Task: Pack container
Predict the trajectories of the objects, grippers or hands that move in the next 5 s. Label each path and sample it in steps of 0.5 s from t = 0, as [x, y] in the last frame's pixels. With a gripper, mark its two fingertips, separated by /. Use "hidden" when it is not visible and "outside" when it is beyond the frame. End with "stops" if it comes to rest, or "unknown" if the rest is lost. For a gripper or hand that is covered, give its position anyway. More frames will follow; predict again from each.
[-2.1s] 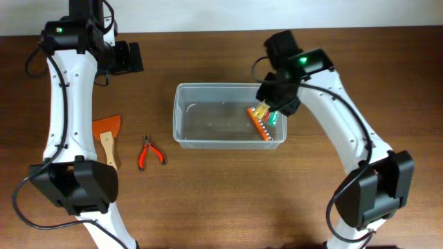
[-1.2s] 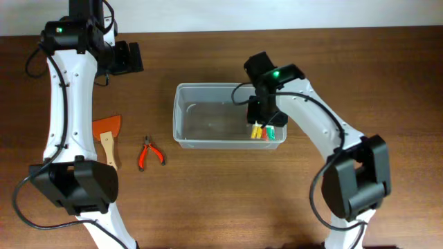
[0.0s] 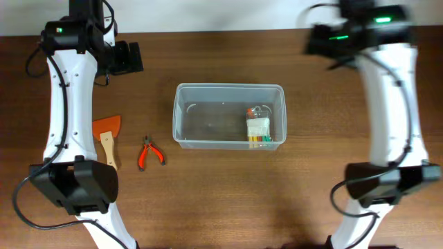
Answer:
robot's left gripper: [104, 72]/[139, 65] [104, 72]/[139, 65] [102, 59]/[138, 53] [108, 90]/[144, 84] [126, 107]/[163, 107] [130, 148]/[164, 149] [127, 151]/[157, 152] [134, 157]/[160, 158] [134, 158]/[158, 158] [129, 161]/[153, 159] [134, 161]/[150, 159]
robot's right gripper: [321, 47]/[358, 60] [374, 56]/[414, 68] stops

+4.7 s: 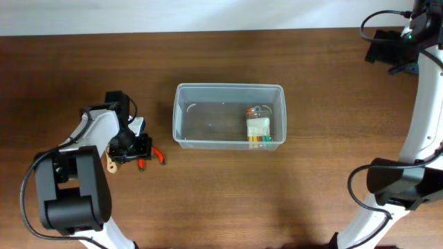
red-handled pliers: [150, 154] [151, 153] [152, 153] [153, 153] [154, 152] [152, 137] [155, 111] [188, 105] [221, 99] [221, 111] [220, 120]
robot's left gripper: [131, 161]/[151, 160] [138, 159]/[154, 158] [144, 157]/[156, 157] [148, 161]/[153, 161] [150, 161]/[151, 161] [147, 140]/[149, 140] [143, 111]/[145, 111] [178, 99]/[180, 99] [214, 98]/[216, 99] [215, 113]/[217, 114] [214, 118]/[219, 120]

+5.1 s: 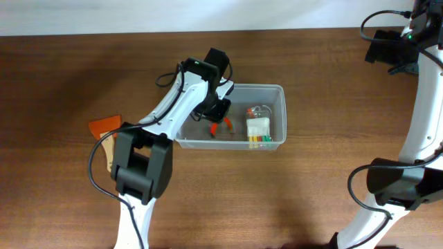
robot's left gripper: [212, 118]/[221, 121] [207, 109]/[220, 113] [135, 82]/[163, 82] [100, 90]/[129, 88] [81, 81]/[114, 77] [84, 113]/[114, 107] [100, 159]/[125, 151] [103, 164]/[127, 155] [104, 158]/[125, 152] [104, 155]/[123, 149] [112, 152]/[116, 150]

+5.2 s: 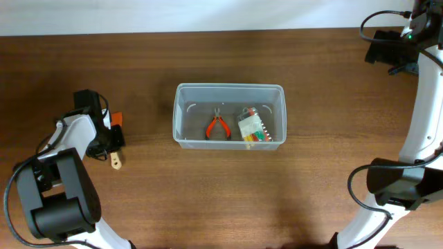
orange scraper with wooden handle: [110, 138] [120, 117] [135, 79] [204, 87] [221, 104] [222, 111] [219, 118] [215, 122] stops
robot's left gripper: [113, 151]/[117, 150] [106, 129]/[111, 128] [129, 88]/[135, 87] [203, 98]/[208, 102] [209, 110]/[213, 114] [209, 124]/[212, 127] [207, 129]/[211, 132] [201, 103]/[224, 121] [135, 49]/[173, 52] [128, 51]/[167, 52] [124, 50]/[163, 51]

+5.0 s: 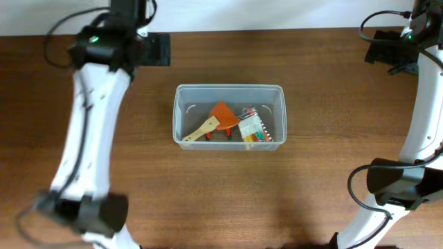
robot's left gripper: [121, 48]/[161, 49] outside/[58, 113] [50, 148]/[103, 139] [99, 147]/[140, 144] [110, 154]/[148, 153] [115, 158]/[151, 157] [103, 161]/[139, 156] stops
robot's right gripper: [373, 57]/[414, 68] [374, 57]/[414, 68] [373, 57]/[414, 68] [373, 57]/[414, 68] [373, 57]/[414, 68] [373, 57]/[414, 68] [373, 57]/[414, 68] [373, 57]/[414, 68] [373, 57]/[414, 68] [377, 54]/[419, 66] [441, 68]/outside

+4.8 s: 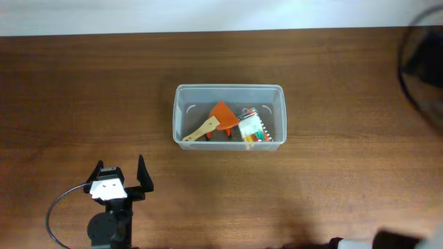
robot's right gripper: [417, 47]/outside outside [402, 123]/outside [353, 140]/[390, 150] [333, 149]/[366, 156] [327, 150]/[359, 157] [320, 152]/[353, 156] [316, 154]/[350, 155] stops

